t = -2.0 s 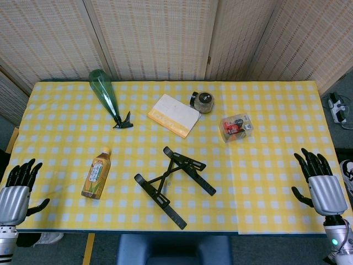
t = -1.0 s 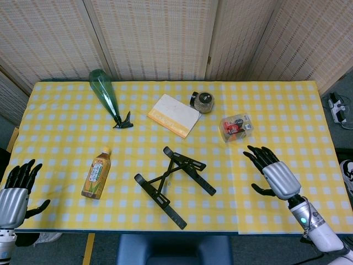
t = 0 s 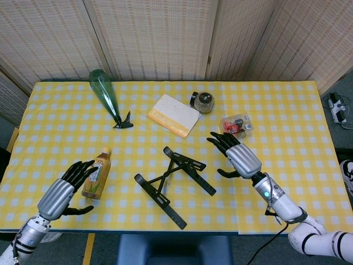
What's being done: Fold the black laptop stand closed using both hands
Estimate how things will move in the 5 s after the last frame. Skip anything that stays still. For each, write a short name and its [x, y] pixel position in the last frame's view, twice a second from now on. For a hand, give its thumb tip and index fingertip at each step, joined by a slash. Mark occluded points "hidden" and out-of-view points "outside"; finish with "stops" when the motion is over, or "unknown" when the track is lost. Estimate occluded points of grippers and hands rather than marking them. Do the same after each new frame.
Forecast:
black laptop stand: [174, 184] [174, 184] [174, 184] [175, 182] [174, 177] [171, 172] [167, 168] stops
left robot hand: [93, 207]/[98, 168] [138, 214]/[149, 176] [154, 213]/[165, 174] [163, 205]/[175, 164] [151, 189]/[161, 149] [137, 171]/[144, 137] [130, 163]/[134, 129] [137, 173]/[137, 137] [140, 176]/[144, 141] [138, 174]/[142, 146] [138, 173]/[139, 154]
right robot hand: [218, 170]/[207, 139] [218, 171]/[205, 141] [214, 169]/[197, 142] [203, 167]/[188, 140] [202, 167]/[186, 139] [207, 168]/[192, 138] [213, 172]/[199, 142] [214, 173]/[200, 144] [217, 171]/[202, 142] stops

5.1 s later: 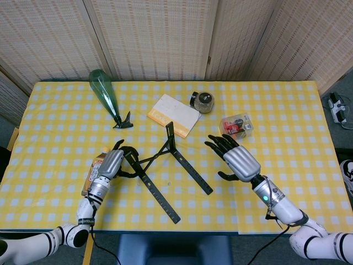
black laptop stand: [167, 169] [165, 172] [158, 176] [156, 175] [151, 174] [150, 176] [149, 176] [147, 179] [146, 182] stops
left robot hand: [138, 173]/[138, 156] [137, 171]/[137, 160] [131, 171]/[132, 161] [129, 171]/[131, 160] [125, 171]/[129, 158] [125, 171]/[130, 154] [124, 170]/[126, 143] [122, 168]/[124, 141] stops
right robot hand: [218, 173]/[205, 142] [220, 174]/[207, 145] [217, 177]/[204, 147] [190, 176]/[181, 144] [178, 168]/[171, 136] [180, 164]/[175, 132] [168, 166]/[165, 137] [172, 177]/[167, 146] [178, 180]/[170, 149] [181, 169]/[174, 138] [171, 164]/[165, 141]

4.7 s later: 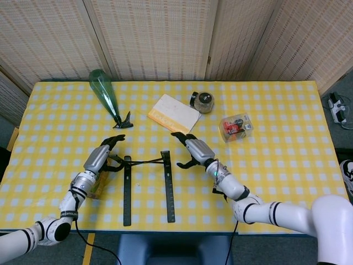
black laptop stand: [146, 182] [146, 182] [146, 180] [146, 179] [146, 181] [146, 182] [147, 185] [148, 188] stops
left robot hand: [124, 166]/[125, 139] [124, 166]/[124, 139] [123, 165]/[123, 139] [122, 165]/[123, 139] [122, 165]/[122, 138] [117, 175]/[120, 144] [104, 173]/[108, 139] [109, 174]/[116, 141] [120, 175]/[133, 146] [123, 174]/[139, 149] [122, 176]/[139, 151]
right robot hand: [177, 164]/[171, 134] [167, 165]/[161, 146] [167, 165]/[164, 144] [168, 164]/[167, 145] [168, 163]/[167, 148] [168, 166]/[162, 139] [173, 179]/[160, 149] [184, 190]/[166, 161] [189, 195]/[170, 166] [190, 196]/[171, 168] [192, 198]/[173, 170]

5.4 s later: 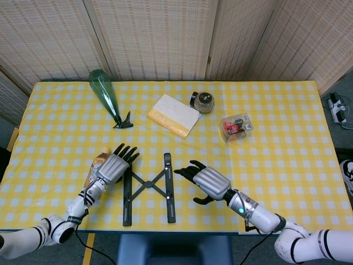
black laptop stand: [149, 189] [161, 192] [166, 193] [166, 193] [166, 193] [166, 195] [164, 195] stops
left robot hand: [122, 178]/[140, 153] [136, 183]/[152, 158] [141, 183]/[157, 157] [141, 184]/[156, 157] [142, 185]/[157, 158] [146, 189]/[162, 162] [149, 192]/[168, 164] [142, 187]/[159, 156] [135, 182]/[147, 151] [131, 182]/[143, 151] [130, 183]/[141, 151]
right robot hand: [194, 199]/[174, 171] [197, 201]/[178, 182] [195, 194]/[190, 190] [192, 202]/[185, 197] [186, 205]/[177, 196] [181, 209]/[170, 197] [175, 208]/[165, 197] [168, 208]/[158, 201] [162, 208]/[149, 205] [160, 209]/[145, 206] [160, 210]/[143, 206]

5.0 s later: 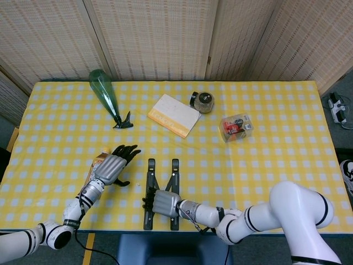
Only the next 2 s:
left robot hand: [130, 183]/[141, 151] [129, 183]/[140, 151] [130, 183]/[141, 151] [130, 180]/[140, 149] [115, 171]/[121, 135]
right robot hand: [160, 210]/[143, 206] [158, 210]/[142, 207] [158, 211]/[147, 206] [156, 208]/[139, 200] [206, 189]/[179, 162]

